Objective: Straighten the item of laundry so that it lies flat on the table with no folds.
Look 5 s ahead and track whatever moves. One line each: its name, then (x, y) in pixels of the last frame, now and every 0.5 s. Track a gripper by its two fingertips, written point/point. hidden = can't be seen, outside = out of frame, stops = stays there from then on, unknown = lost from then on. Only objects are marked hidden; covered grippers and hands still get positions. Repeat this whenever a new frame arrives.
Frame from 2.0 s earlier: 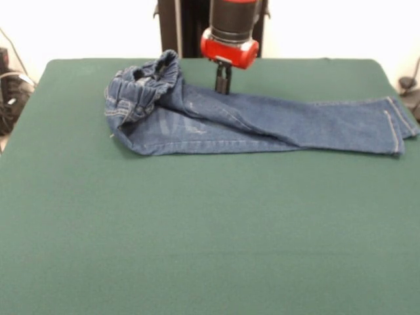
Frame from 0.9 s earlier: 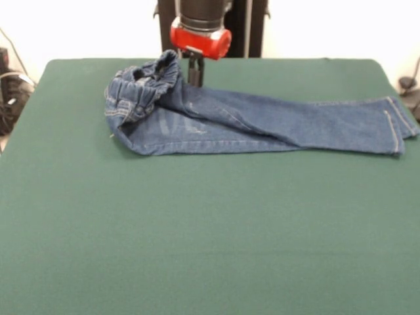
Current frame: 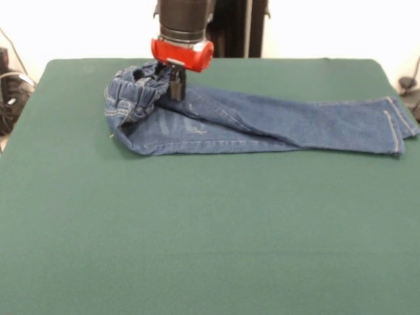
blue jeans: (240, 118) (237, 118) (232, 116) (225, 113) (221, 112) stops
robot gripper: (173, 98)/(180, 100) (153, 93)/(161, 95) (134, 80)/(141, 82) (111, 68)/(117, 69) (89, 78)/(97, 79) (79, 89)/(87, 89) (66, 77)/(75, 77) (85, 60)/(95, 60) (122, 60)/(132, 60) (151, 79)/(161, 79) (148, 87)/(157, 87)

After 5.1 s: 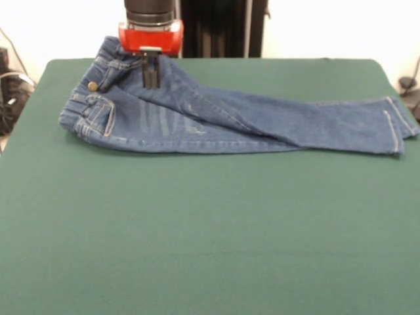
robot gripper: (147, 88)/(156, 88) (140, 87)/(149, 87) (120, 82)/(128, 83) (91, 71)/(99, 72) (74, 61)/(82, 62) (87, 64)/(95, 66) (112, 70)/(121, 71) (134, 77)/(143, 77) (138, 81)/(147, 82) (148, 76)/(156, 77) (162, 74)/(170, 75)

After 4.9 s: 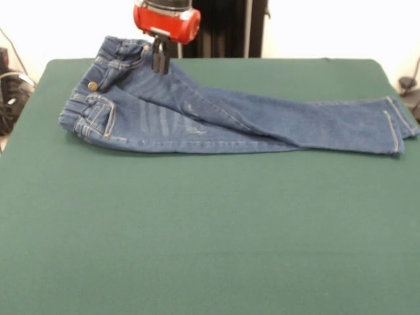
robot gripper: (156, 72)/(164, 73) (175, 78)/(183, 80) (194, 82)/(201, 84) (200, 81)/(207, 83) (188, 80)/(194, 83) (191, 71)/(196, 73) (192, 66)/(196, 69) (197, 65)/(199, 68) (206, 64)/(210, 69) (202, 60)/(211, 75) (187, 65)/(192, 80)

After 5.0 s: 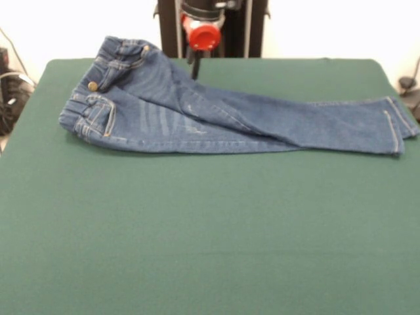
robot gripper: (190, 64)/(194, 79) (167, 73)/(169, 89) (185, 81)/(189, 97) (198, 80)/(202, 97) (198, 78)/(203, 95) (195, 77)/(200, 92) (200, 75)/(206, 90) (201, 73)/(206, 88) (192, 75)/(196, 89) (184, 79)/(189, 93) (184, 79)/(189, 93)

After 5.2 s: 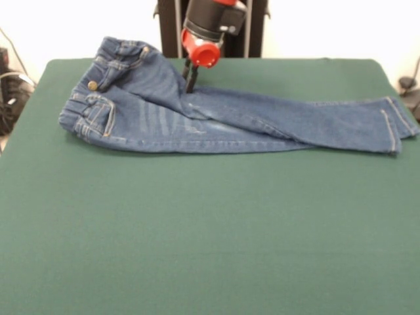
blue jeans: (217, 112) (217, 112) (217, 112) (219, 112) (225, 111) (233, 110) (242, 107) (248, 103) stops
robot gripper: (184, 79)/(189, 93) (186, 87)/(188, 91) (186, 87)/(189, 91) (192, 86)/(195, 89) (199, 85)/(202, 87) (209, 82)/(213, 83) (220, 74)/(224, 75) (230, 64)/(234, 63) (234, 61)/(238, 60) (229, 65)/(233, 65) (230, 64)/(235, 64)

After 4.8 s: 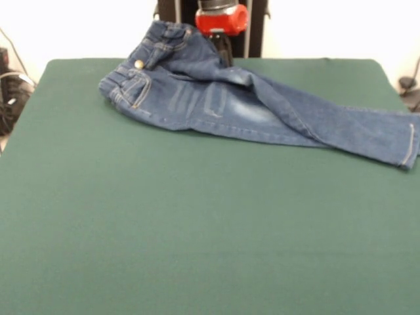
robot gripper: (226, 67)/(230, 67) (236, 60)/(241, 60) (244, 51)/(249, 50) (236, 48)/(245, 48) (230, 45)/(246, 47) (225, 37)/(242, 40) (215, 12)/(230, 18) outside (198, 12)/(216, 22) (186, 26)/(204, 38) (180, 33)/(198, 45)

